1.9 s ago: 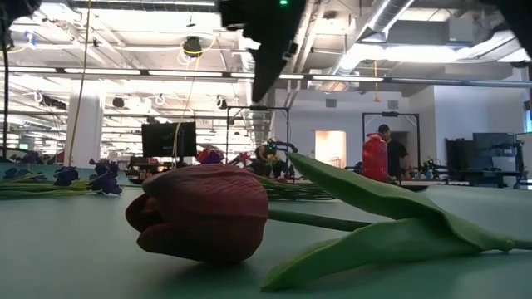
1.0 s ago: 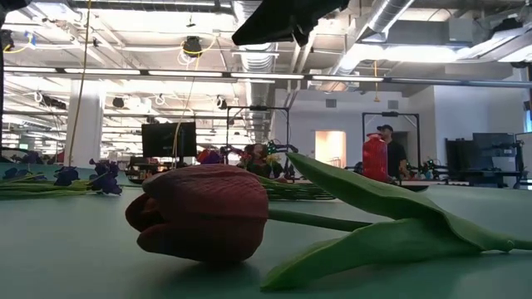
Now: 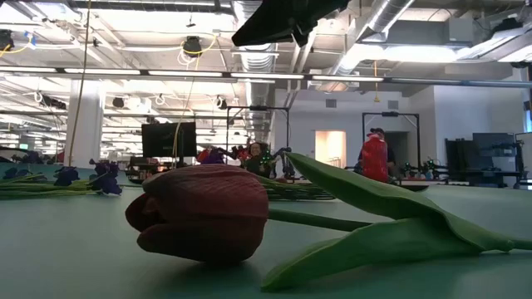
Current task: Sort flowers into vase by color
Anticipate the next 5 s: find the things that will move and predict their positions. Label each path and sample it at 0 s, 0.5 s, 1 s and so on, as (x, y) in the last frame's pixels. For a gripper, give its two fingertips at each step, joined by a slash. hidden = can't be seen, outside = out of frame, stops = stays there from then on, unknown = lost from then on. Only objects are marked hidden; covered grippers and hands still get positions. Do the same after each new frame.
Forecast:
white flower with green stem: (198, 183) (198, 183) (198, 183) (198, 183) (198, 183) (198, 183) (198, 183) (198, 183) (198, 183) (198, 183) (204, 171)
robot's left gripper: outside outside outside (77, 18)/(55, 3) (152, 77)/(148, 76) (164, 124)/(164, 123) (178, 168)/(175, 171) (175, 185)/(172, 188) (169, 187)/(166, 190) (161, 190)/(159, 191) (160, 183)/(160, 183)
robot's right gripper: (232, 41)/(233, 41) (233, 42)/(234, 43) (233, 42)/(234, 43) (235, 45)/(236, 46) (268, 85)/(269, 86) (317, 80)/(316, 81) outside/(310, 3) outside/(297, 2) outside stops

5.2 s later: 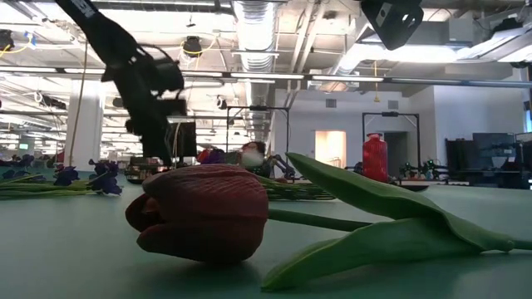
robot's left gripper: (169, 166)/(169, 166) (192, 91)/(192, 91) outside outside outside outside outside stops
robot's right gripper: outside outside outside outside outside outside outside (264, 31)/(264, 34) (260, 33)/(261, 36) (263, 29)/(264, 32) (263, 29)/(263, 31)

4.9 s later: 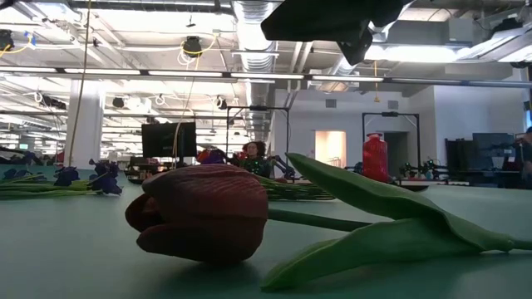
robot's left gripper: outside outside outside outside outside outside outside outside (61, 11)/outside (153, 60)/(143, 49) (164, 85)/(160, 77)
robot's right gripper: (263, 29)/(264, 32) (263, 29)/(263, 32) (263, 27)/(263, 29) (263, 24)/(263, 27) (264, 19)/(265, 23) (264, 19)/(265, 23) (261, 24)/(262, 27) (260, 26)/(261, 29) (256, 77)/(257, 79) (299, 111)/(299, 112) (329, 112)/(329, 113)

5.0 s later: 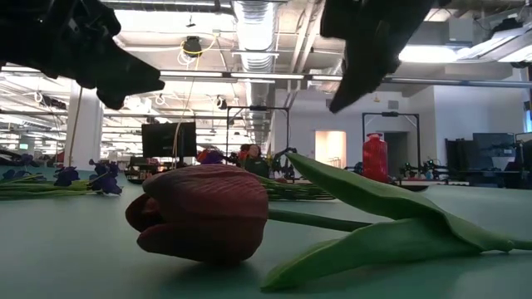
purple flower bunch: (274, 183) (274, 183) (274, 183) (286, 151) (315, 72) (340, 38) (351, 46) (349, 58) (345, 67) (342, 75) (344, 83)
robot's left gripper: (164, 85)/(160, 77) (160, 85)/(154, 78) (165, 75)/(160, 69) (168, 63)/(163, 55) (162, 80)/(156, 72) (163, 80)/(156, 73) (163, 80)/(157, 73) (164, 81)/(159, 75) stops
robot's right gripper: (329, 112)/(329, 113) (327, 161)/(329, 162) (338, 207)/(339, 203) (333, 201)/(333, 200) (323, 88)/(323, 89) (351, 63)/(351, 63) (361, 80)/(361, 80) (357, 89)/(358, 89) (356, 100)/(356, 100) (356, 105)/(359, 105) (362, 118)/(371, 118)

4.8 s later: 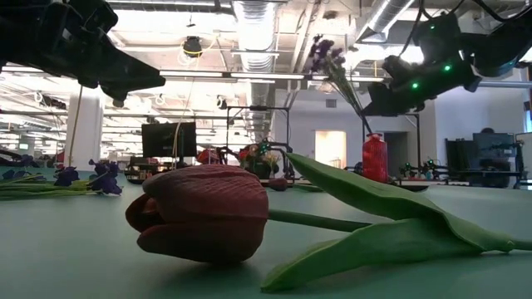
purple flower bunch: (340, 81) (349, 84) (358, 87) stops
purple flower bunch: (50, 181) (50, 181) (50, 181) (50, 181) (50, 181) (50, 181) (50, 181) (65, 182) (118, 154) (183, 90) (231, 46)
robot's left gripper: (164, 82)/(159, 77) (165, 82)/(161, 78) (166, 80)/(161, 75) (137, 103)/(137, 93) (42, 133)/(50, 123) outside outside outside (40, 184)/(40, 184) (201, 72)/(201, 71) outside
robot's right gripper: (360, 115)/(366, 115) (368, 112)/(379, 112) (374, 111)/(383, 113) (374, 96)/(378, 105) (375, 78)/(368, 89) (389, 93)/(374, 102) (393, 99)/(378, 109) (404, 92)/(387, 107) (417, 83)/(398, 103) (395, 45)/(382, 69) outside/(309, 12)

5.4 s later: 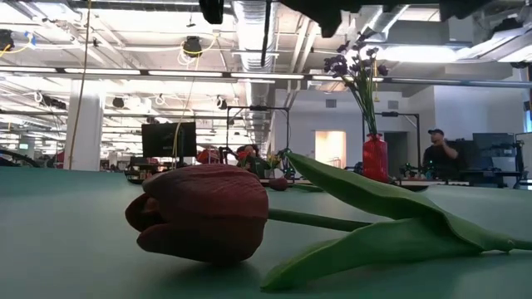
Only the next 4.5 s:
purple flower bunch: (269, 10) (269, 12) (268, 17) hidden (396, 17) (431, 36) (422, 41) (411, 47) (401, 59) (390, 73)
robot's left gripper: outside outside outside (256, 1)/outside (232, 34)/(233, 17) (210, 43)/(204, 27) (217, 40)/(212, 26) (222, 44)/(216, 32) stops
robot's right gripper: outside outside outside (318, 19)/(318, 20) (398, 55)/(399, 55) (411, 67)/(412, 67) (392, 79)/(393, 80) (387, 87)/(388, 88) (382, 99)/(383, 100) (376, 119)/(377, 119)

